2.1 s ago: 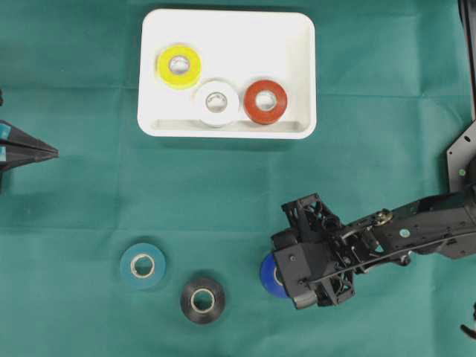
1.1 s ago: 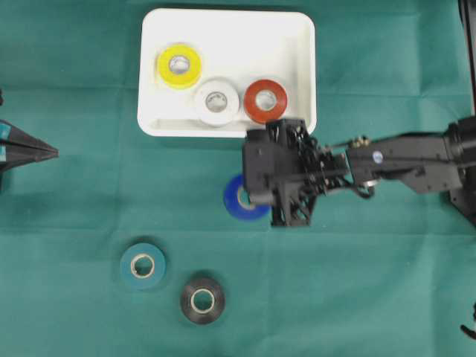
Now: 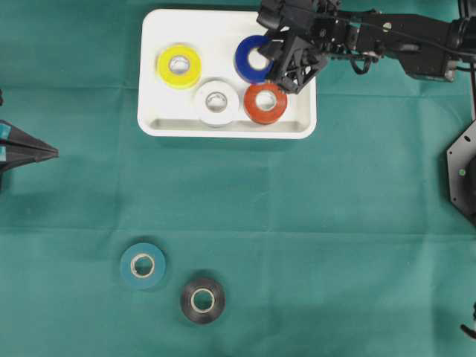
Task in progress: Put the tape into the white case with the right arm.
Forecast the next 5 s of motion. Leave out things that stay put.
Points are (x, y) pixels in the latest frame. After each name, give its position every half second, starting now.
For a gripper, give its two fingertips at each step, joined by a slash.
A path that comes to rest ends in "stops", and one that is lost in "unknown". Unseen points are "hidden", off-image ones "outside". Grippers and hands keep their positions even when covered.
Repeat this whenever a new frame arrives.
right gripper: (264, 38)/(258, 51) (272, 29)/(266, 54) (280, 20)/(274, 61) (320, 43)/(309, 82) (350, 76)/(338, 113) (338, 139)/(340, 179) (331, 168)/(338, 207) (291, 197)/(302, 235) (237, 232)/(250, 269) (200, 260)/(215, 296) (190, 266)/(206, 299)

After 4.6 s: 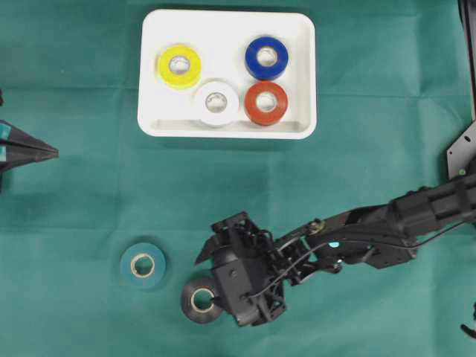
black tape roll: (202, 300) (202, 300) (202, 300) hidden hidden (196, 295) (192, 249) (185, 173) (184, 99) (204, 62) (220, 45)
right gripper: (195, 264)/(210, 300) (189, 266)/(205, 299) (187, 269)/(202, 298) (191, 276)/(201, 296) (195, 283)/(200, 295) (191, 279)/(197, 291) (187, 230)/(191, 243) (185, 153)/(185, 167) (188, 78)/(184, 91) (209, 41)/(204, 55) (226, 25)/(220, 38)

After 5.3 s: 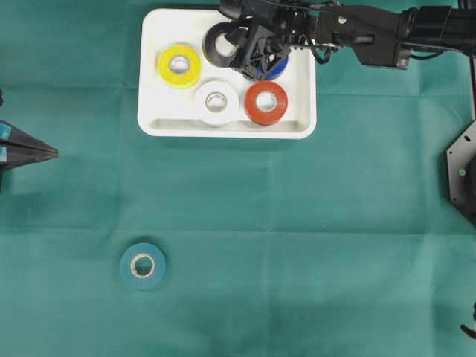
black tape roll: (225, 45) (221, 53) (222, 58) stops
right gripper: (230, 25)/(224, 38) (234, 22)/(224, 48) (248, 24)/(241, 62) (303, 41)/(290, 78) (344, 61)/(330, 96) (357, 78)/(345, 114) (351, 124)/(349, 164) (353, 147)/(355, 186) (322, 162)/(327, 202) (255, 182)/(262, 222) (202, 197)/(209, 236)

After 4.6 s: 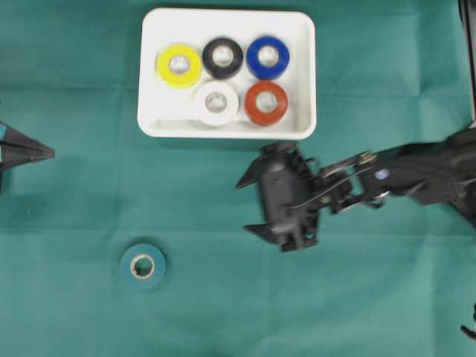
teal tape roll: (143, 266) (143, 266) (143, 266) hidden hidden hidden hidden (132, 233) (132, 167) (138, 108) (164, 99)
right gripper: (236, 187)/(243, 227) (191, 199)/(198, 239) (146, 211)/(153, 251) (131, 220)/(137, 258) (135, 227)/(141, 261) (136, 233)/(140, 259) (133, 227)/(136, 247) (131, 211)/(132, 226) (133, 145)/(132, 160) (142, 88)/(138, 102) (168, 79)/(164, 93)

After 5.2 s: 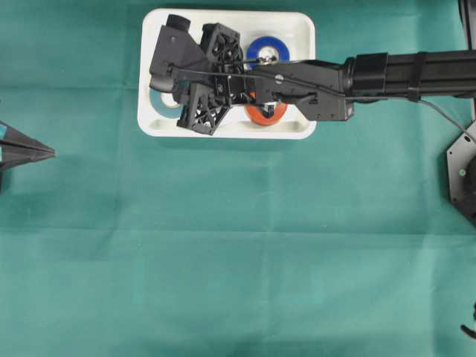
right gripper: (176, 78)/(172, 91) (177, 68)/(169, 95) (207, 70)/(199, 104) (251, 80)/(246, 120) (315, 102)/(313, 145) (355, 119)/(356, 162) (382, 133)/(383, 175) (390, 132)/(390, 174) (394, 126)/(393, 169) stops

